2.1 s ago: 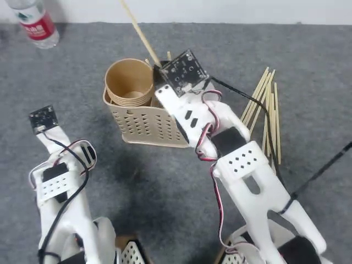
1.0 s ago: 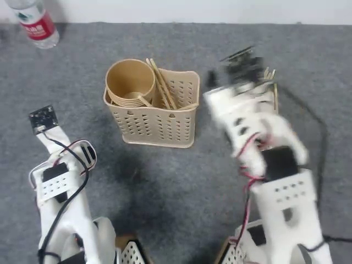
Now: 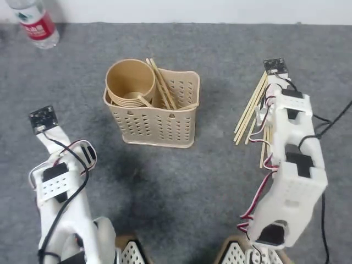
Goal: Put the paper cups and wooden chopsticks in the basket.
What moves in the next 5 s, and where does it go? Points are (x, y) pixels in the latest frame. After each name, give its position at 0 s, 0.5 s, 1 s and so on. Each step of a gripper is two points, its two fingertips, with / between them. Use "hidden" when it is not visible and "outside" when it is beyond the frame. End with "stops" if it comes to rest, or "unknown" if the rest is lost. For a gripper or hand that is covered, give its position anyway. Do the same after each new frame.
wooden chopstick: hidden hidden (277, 117) hidden hidden (279, 120) (270, 106) (254, 83) (239, 59) (193, 66) (167, 50)
wooden chopstick: (268, 116) (268, 116) (271, 108) (268, 112) (266, 117) (266, 118) (266, 118) (266, 118) (266, 118) hidden hidden
wooden chopstick: (266, 125) (266, 125) (268, 125) (264, 129) (261, 132) (259, 131) (259, 131) (259, 131) (259, 131) hidden hidden
wooden chopstick: (271, 135) (270, 132) (270, 126) (269, 118) (268, 114) (268, 114) hidden hidden hidden hidden (268, 114)
right gripper: (267, 118)/(281, 117) (269, 118)/(276, 117) (272, 110)/(277, 110) (272, 111)/(279, 109) (272, 113)/(281, 111) (275, 113)/(281, 112) (268, 96)/(273, 95) (253, 67)/(258, 66) (238, 38)/(244, 37) (186, 24)/(195, 23) (156, 12)/(164, 10)

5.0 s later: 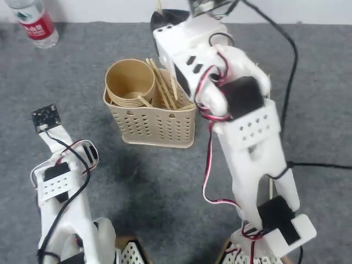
wooden chopstick: (167, 50) (167, 68) (167, 86) (167, 90) stops
wooden chopstick: hidden hidden (265, 127) (265, 127) (265, 127) (264, 124) (264, 124) (264, 124) (266, 124) (270, 123) (278, 110)
wooden chopstick: hidden hidden hidden (259, 131) (259, 131) (258, 131) (258, 131) (258, 131) (255, 132) (251, 134) (251, 134)
wooden chopstick: hidden hidden (255, 108) (255, 108) (255, 108) (257, 110) (257, 110) (258, 110) (260, 113) stops
wooden chopstick: (268, 114) (268, 114) (268, 114) (268, 114) (268, 114) (266, 116) (265, 117) (264, 117) (261, 119) stops
right gripper: (156, 12)/(164, 10) (167, 34)/(182, 29) (178, 57)/(200, 48) (263, 89)/(282, 87) (267, 116)/(282, 113) (262, 121)/(271, 119) (262, 121)/(269, 118) (262, 121)/(270, 118) (263, 121)/(270, 118) (265, 115)/(270, 113) (269, 91)/(274, 89)

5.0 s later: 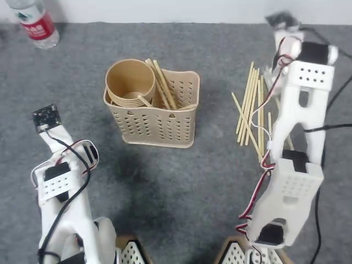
wooden chopstick: (278, 110) (237, 94) (196, 77) (177, 54) (170, 67) (173, 87) stops
wooden chopstick: (251, 134) hidden hidden (251, 134) hidden (251, 134) (251, 134) (251, 134) (253, 134) (256, 134) (247, 120)
right gripper: (269, 91)/(274, 89) (224, 68)/(231, 65) (179, 45)/(188, 42) (156, 8)/(163, 7) (161, 40)/(176, 32) (202, 71)/(227, 59) (269, 82)/(297, 82) (241, 119)/(255, 114) (243, 121)/(250, 118) (245, 117)/(250, 115) (236, 105)/(241, 103)

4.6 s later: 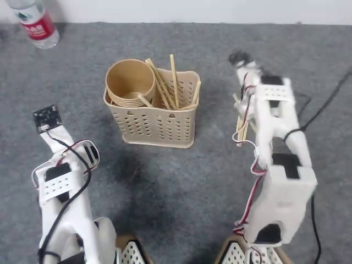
wooden chopstick: (256, 134) (244, 116) (207, 110) (170, 61) (160, 50) (166, 82) (168, 90) stops
wooden chopstick: hidden hidden (262, 114) (262, 114) (262, 114) (262, 114) (262, 114) (263, 114) (263, 114) (264, 110) (269, 91)
wooden chopstick: (272, 158) hidden (272, 158) (272, 158) (272, 158) (272, 158) (272, 158) hidden hidden (264, 153) (261, 147)
wooden chopstick: hidden hidden (260, 120) (260, 120) (260, 120) (260, 120) (260, 120) (261, 120) (262, 120) (264, 116) (266, 103)
right gripper: (246, 117)/(250, 114) (233, 102)/(239, 100) (192, 94)/(199, 91) (153, 39)/(160, 34) (142, 22)/(149, 18) (158, 25)/(173, 12) (246, 76)/(267, 73) (264, 100)/(281, 100) (261, 113)/(272, 113) (263, 109)/(268, 109) (268, 96)/(272, 96)

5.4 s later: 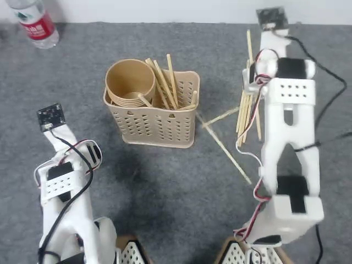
wooden chopstick: (254, 85) (249, 100) (232, 86) (198, 75) (164, 65) (171, 63) (188, 86) stops
right gripper: (253, 94)/(257, 94) (247, 102)/(252, 101) (228, 91)/(235, 89) (194, 79)/(202, 76) (159, 61)/(166, 57) (163, 49)/(175, 43) (180, 57)/(202, 50) (242, 132)/(256, 128) (230, 162)/(242, 157) (232, 167)/(241, 162) (235, 171)/(241, 167)

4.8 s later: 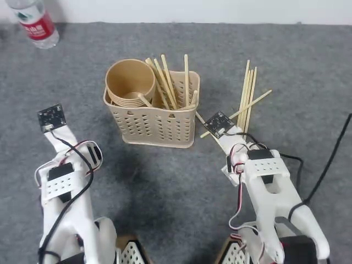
wooden chopstick: (222, 147) (223, 150) (224, 154) (237, 133) (253, 107) (243, 91) (214, 102) (217, 126) (219, 133) (220, 117) (235, 117)
wooden chopstick: (236, 113) (237, 114) (237, 115) (237, 111) (237, 107) stops
left gripper: (83, 153)/(88, 150) (83, 153)/(88, 150) (83, 153)/(88, 150) (83, 153)/(88, 150) (83, 153)/(88, 150) (83, 153)/(88, 150) (78, 147)/(88, 143) (66, 132)/(89, 126) (94, 130)/(131, 131) (139, 121)/(183, 135) (113, 125)/(151, 131)
right gripper: (233, 169)/(240, 165) (237, 174)/(243, 170) (241, 178)/(245, 175) (253, 165)/(257, 163) (267, 149)/(272, 146) (256, 136)/(262, 133) (230, 140)/(237, 137) (237, 163)/(243, 159) (239, 171)/(246, 167) (241, 162)/(248, 157) (253, 158)/(260, 155)

